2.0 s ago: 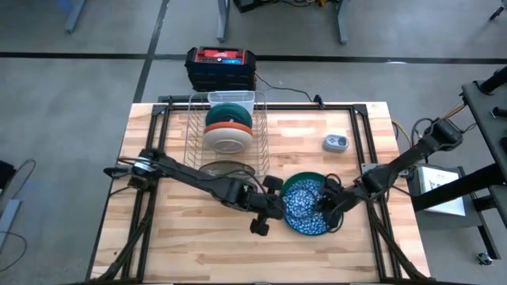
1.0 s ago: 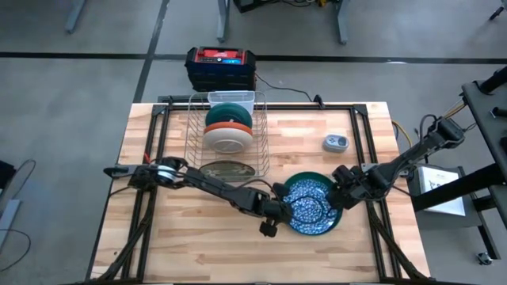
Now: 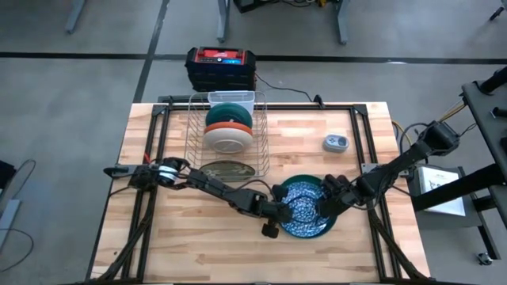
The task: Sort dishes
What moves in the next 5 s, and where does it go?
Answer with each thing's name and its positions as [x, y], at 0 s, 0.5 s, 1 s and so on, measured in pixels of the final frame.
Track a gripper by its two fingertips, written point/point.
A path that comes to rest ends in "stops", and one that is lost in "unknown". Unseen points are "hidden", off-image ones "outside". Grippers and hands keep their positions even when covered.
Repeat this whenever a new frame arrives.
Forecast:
blue patterned plate: [303, 209] [301, 209] [299, 210] [300, 207] [301, 205] [300, 200] [298, 194] [294, 158] [271, 126] [254, 134] [245, 138]
green plate: [306, 207] [304, 208] [303, 209] [300, 207] [297, 204] [294, 201] stops
robot's left gripper: [286, 212]/[286, 212] [286, 213]/[286, 213] [287, 210]/[287, 210] [287, 207]/[287, 207] [289, 207]/[289, 207] [292, 210]/[292, 210] [287, 210]/[287, 210] [260, 175]/[260, 175] [229, 129]/[229, 129] [218, 116]/[218, 116] [216, 114]/[216, 114]
robot's right gripper: [316, 202]/[321, 195] [311, 201]/[315, 197] [312, 195]/[312, 194] [312, 190]/[312, 190] [308, 187]/[308, 187] [311, 183]/[311, 182] [310, 177]/[310, 177] [314, 145]/[314, 145] [292, 117]/[292, 117] [270, 120]/[270, 120] [260, 124]/[260, 124]

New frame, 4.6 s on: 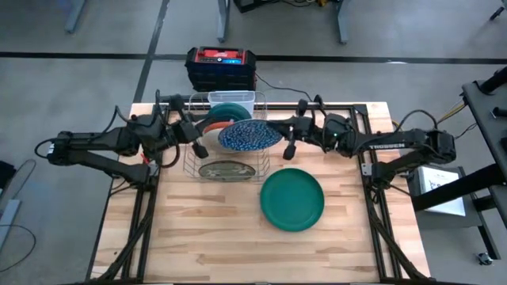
blue patterned plate: [250, 135] [243, 139] [236, 143] [233, 145] [232, 148] [230, 150] stops
robot's left gripper: [216, 114]/[216, 114] [216, 114]/[216, 114] [212, 108]/[212, 108] [212, 109]/[212, 109] [212, 109]/[212, 109] [212, 111]/[212, 111] [212, 111]/[212, 111] [212, 112]/[212, 112] [211, 117]/[211, 117] [208, 123]/[208, 123] [209, 125]/[209, 125]
robot's right gripper: [269, 122]/[269, 122] [258, 123]/[258, 123] [249, 129]/[249, 129] [247, 134]/[247, 134] [245, 135]/[245, 135] [242, 136]/[242, 136] [240, 141]/[240, 141] [240, 141]/[240, 141] [244, 139]/[244, 139] [245, 142]/[245, 142] [245, 144]/[245, 144]

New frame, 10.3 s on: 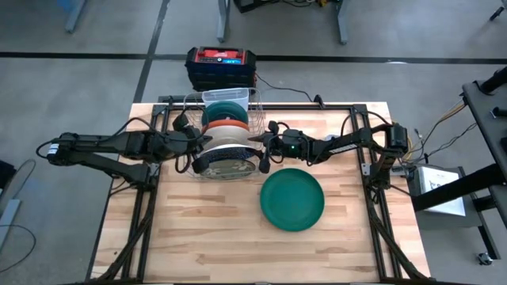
robot's right gripper: [246, 148]/[248, 139] [245, 150]/[248, 138] [245, 151]/[248, 137] [243, 152]/[247, 137] [245, 153]/[249, 138] [249, 155]/[252, 139] [255, 154]/[257, 138] [251, 150]/[253, 134] [243, 150]/[245, 133] [237, 147]/[239, 130] [238, 145]/[239, 127]

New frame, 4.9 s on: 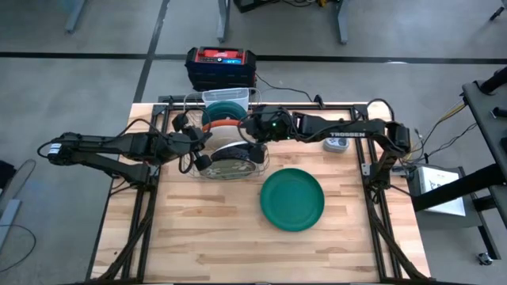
blue patterned plate: [237, 154] [238, 155] [239, 156] [239, 155] [239, 154] [231, 159] [227, 163] stops
robot's left gripper: [211, 134]/[211, 134] [211, 134]/[211, 134] [211, 134]/[211, 134] [212, 135]/[212, 135] [213, 135]/[213, 135] [212, 127]/[212, 127] [212, 128]/[212, 128] [213, 137]/[213, 137] [220, 160]/[220, 160] [226, 163]/[226, 163] [227, 167]/[227, 167]
robot's right gripper: [237, 145]/[239, 128] [248, 149]/[249, 132] [265, 153]/[264, 135] [260, 155]/[260, 144] [255, 146]/[255, 145] [248, 145]/[248, 145] [260, 143]/[260, 143] [264, 147]/[264, 147] [272, 141]/[272, 141] [266, 152]/[266, 152] [253, 166]/[253, 166]

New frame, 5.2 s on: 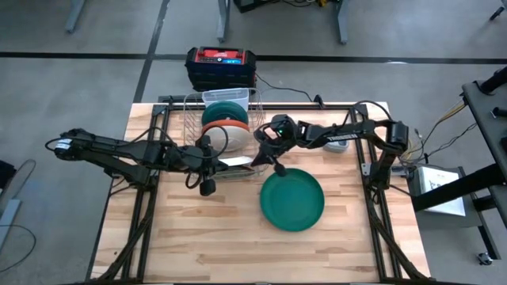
robot's left gripper: [227, 168]/[227, 168] [227, 167]/[227, 167] [224, 164]/[224, 164] [222, 160]/[222, 160] [206, 156]/[206, 156] [207, 183]/[207, 183] [201, 184]/[201, 184] [189, 175]/[189, 175] [186, 172]/[186, 172] [193, 172]/[193, 172] [197, 166]/[197, 166]
robot's right gripper: [251, 166]/[251, 166] [246, 159]/[246, 159] [246, 154]/[246, 154] [257, 156]/[257, 156] [256, 164]/[256, 164] [260, 151]/[260, 151] [274, 144]/[274, 144] [264, 156]/[264, 156] [263, 157]/[263, 157] [292, 153]/[292, 153] [297, 165]/[297, 160]

